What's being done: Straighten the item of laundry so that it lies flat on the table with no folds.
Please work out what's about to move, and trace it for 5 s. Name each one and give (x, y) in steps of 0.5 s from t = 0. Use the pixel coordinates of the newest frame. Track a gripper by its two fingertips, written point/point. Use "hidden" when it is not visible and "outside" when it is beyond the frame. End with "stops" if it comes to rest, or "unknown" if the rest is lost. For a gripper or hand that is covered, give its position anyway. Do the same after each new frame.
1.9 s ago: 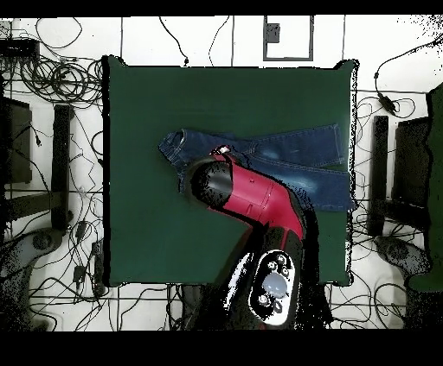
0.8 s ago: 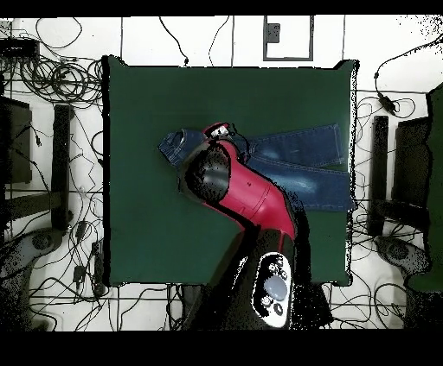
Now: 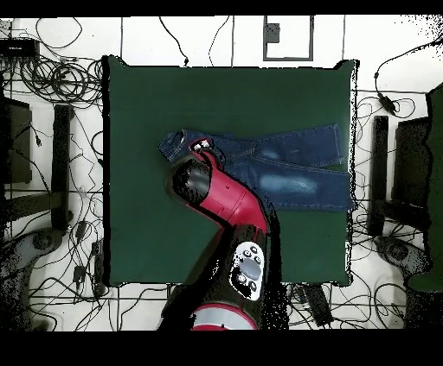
gripper: (213, 144)/(219, 157) (202, 157)/(208, 170) (200, 168)/(207, 180) (207, 174)/(213, 186) (212, 177)/(218, 188) (212, 177)/(218, 188) (212, 185)/(212, 185) (211, 187)/(211, 187) (210, 193)/(210, 193) (209, 194)/(209, 194) (202, 202)/(202, 202)

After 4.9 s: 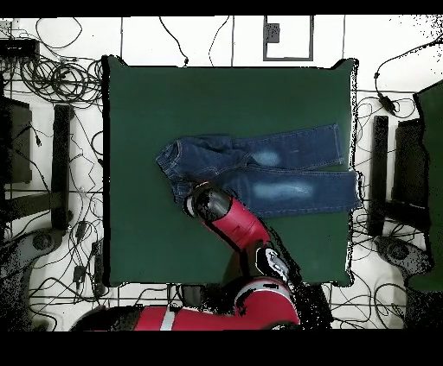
blue jeans: (253, 174) (246, 182) (233, 195) (230, 197) stops
gripper: (205, 199)/(205, 200) (186, 215)/(186, 215) (170, 234)/(170, 234) (169, 234)/(171, 241) (177, 236)/(183, 248) (209, 233)/(214, 245) (251, 219)/(256, 233) (300, 215)/(305, 229) (326, 215)/(331, 229) (323, 209)/(327, 222) (316, 204)/(320, 216)

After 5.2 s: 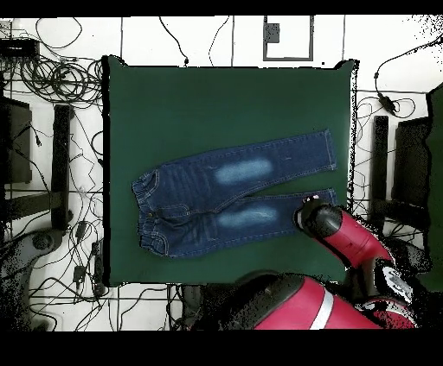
gripper: (314, 205)/(318, 217) (315, 205)/(319, 213) (317, 207)/(317, 207) (318, 207)/(318, 207) (321, 208)/(323, 211) (334, 207)/(339, 220) (333, 211)/(337, 223) (333, 210)/(337, 222) (333, 212)/(334, 213) stops

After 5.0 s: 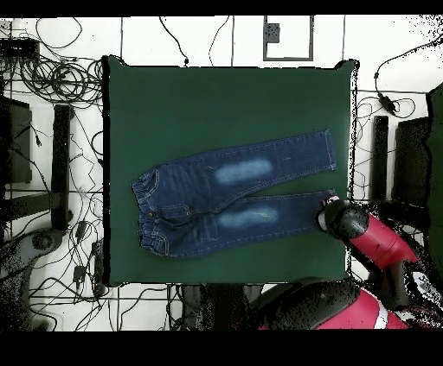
blue jeans: (230, 197) (231, 198) (236, 200) (241, 201) stops
gripper: (333, 212)/(333, 212) (334, 213)/(334, 213) (348, 226)/(348, 226) (367, 232)/(367, 232) (370, 232)/(376, 245) (377, 234)/(382, 248) (353, 220)/(357, 234) (322, 198)/(326, 212) (297, 185)/(302, 199) (268, 180)/(272, 194) (241, 190)/(245, 204)

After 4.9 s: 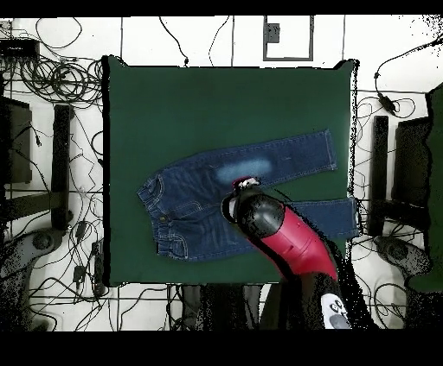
gripper: (248, 186)/(252, 200) (227, 202)/(230, 216) (213, 218)/(216, 231) (193, 224)/(196, 238) (186, 219)/(189, 232) (178, 228)/(181, 241) (173, 241)/(176, 254) (170, 250)/(174, 263) (179, 245)/(183, 258) (191, 233)/(194, 246) (192, 211)/(194, 224)

